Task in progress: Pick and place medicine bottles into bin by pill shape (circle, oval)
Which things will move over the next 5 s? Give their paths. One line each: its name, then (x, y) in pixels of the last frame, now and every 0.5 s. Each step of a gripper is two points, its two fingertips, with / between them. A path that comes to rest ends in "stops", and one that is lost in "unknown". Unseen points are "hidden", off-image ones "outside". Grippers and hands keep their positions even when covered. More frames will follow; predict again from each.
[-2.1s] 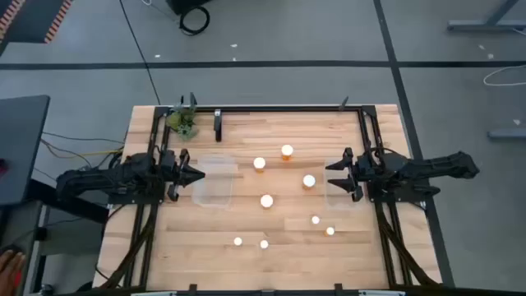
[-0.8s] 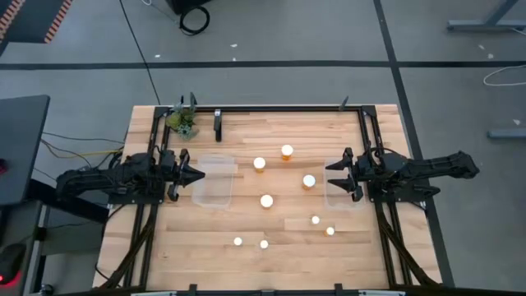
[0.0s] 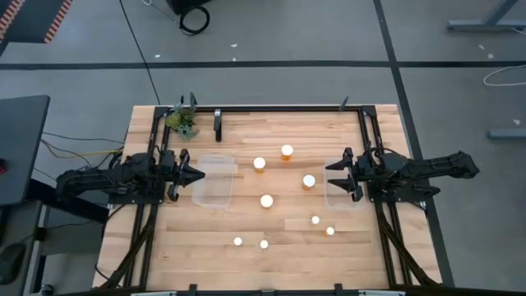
robot's right gripper: (327, 180)/(325, 168) (327, 180)/(325, 168) (327, 180)/(325, 168) (327, 180)/(325, 168) (327, 180)/(325, 168) (332, 172)/(330, 159) (336, 169)/(334, 155) (329, 165)/(328, 153) (311, 164)/(313, 154) (299, 161)/(302, 151) (294, 157)/(298, 147)

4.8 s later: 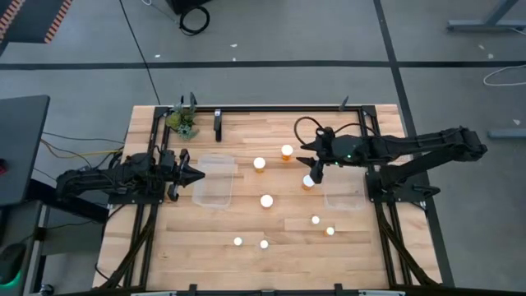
robot's right gripper: (297, 158)/(301, 148) (289, 158)/(294, 147) (290, 160)/(294, 149) (286, 157)/(290, 146) (291, 165)/(295, 150) (293, 173)/(296, 158) (298, 176)/(301, 161) (299, 178)/(302, 162) (306, 187)/(308, 172) (307, 188)/(310, 174) (307, 189)/(310, 177)

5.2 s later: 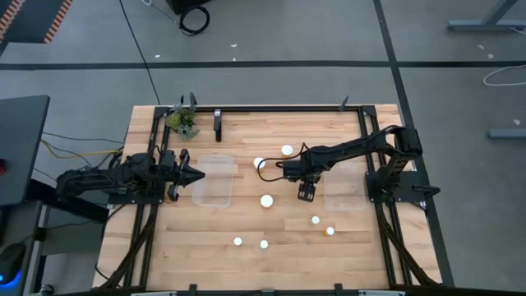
robot's right gripper: (307, 188)/(309, 178) (307, 189)/(309, 179) (307, 189)/(310, 179) (309, 185)/(312, 176) (321, 184)/(325, 174) (329, 181)/(333, 171) (340, 183)/(345, 175) (336, 185)/(342, 177) stops

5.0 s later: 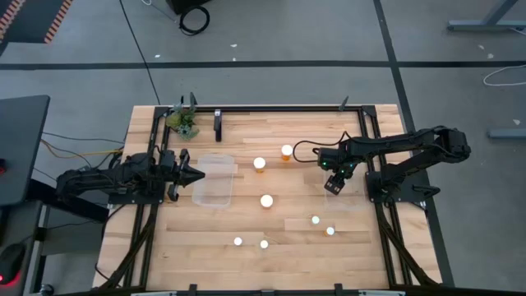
robot's right gripper: (335, 185)/(340, 178) (335, 185)/(340, 178) (337, 186)/(342, 178) (342, 180)/(347, 171) (343, 179)/(348, 171) (342, 180)/(349, 170) (337, 176)/(343, 166) (343, 174)/(349, 163) (340, 176)/(347, 165) (321, 175)/(327, 164) (291, 173)/(294, 160)

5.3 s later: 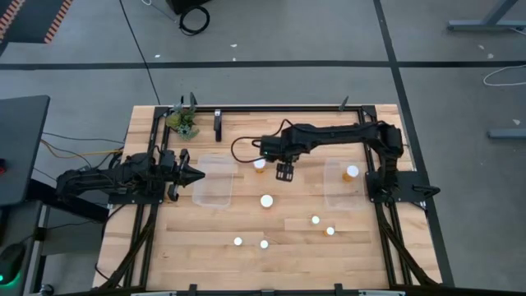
robot's right gripper: (283, 167)/(286, 154) (278, 158)/(279, 146) (277, 154)/(278, 142) (284, 159)/(286, 147) (285, 158)/(287, 148) (293, 159)/(295, 150) (298, 162)/(301, 152) (317, 174)/(321, 164) (333, 179)/(338, 170) stops

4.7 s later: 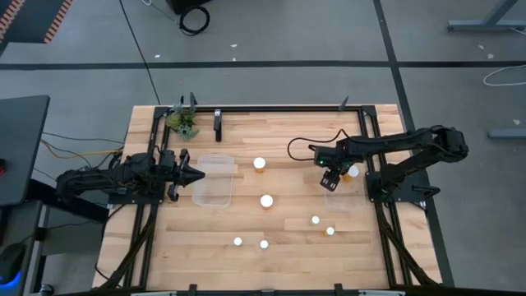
robot's right gripper: (330, 178)/(335, 170) (330, 179)/(337, 169) (325, 169)/(333, 159) (305, 176)/(310, 164) (270, 192)/(272, 179) (255, 210)/(253, 197) (263, 209)/(261, 196) (267, 209)/(266, 196) (272, 205)/(271, 193) (278, 195)/(278, 183) (294, 186)/(296, 175)

